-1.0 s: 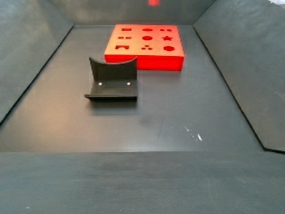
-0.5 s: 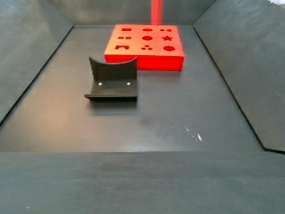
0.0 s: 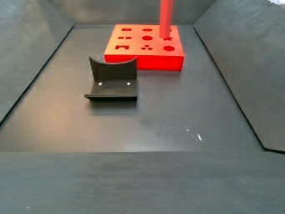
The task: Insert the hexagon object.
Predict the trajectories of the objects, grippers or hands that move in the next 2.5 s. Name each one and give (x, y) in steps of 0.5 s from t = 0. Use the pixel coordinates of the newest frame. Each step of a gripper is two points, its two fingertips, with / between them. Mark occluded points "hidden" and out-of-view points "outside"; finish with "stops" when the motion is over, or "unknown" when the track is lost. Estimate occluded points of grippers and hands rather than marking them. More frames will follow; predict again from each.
red hexagonal peg: (166, 18) (172, 21) (171, 24) (171, 25) (172, 25) (170, 27)
robot gripper: outside outside (165, 6)/(181, 6) (165, 6)/(181, 6) (166, 7)/(181, 7) (164, 17)/(178, 17)

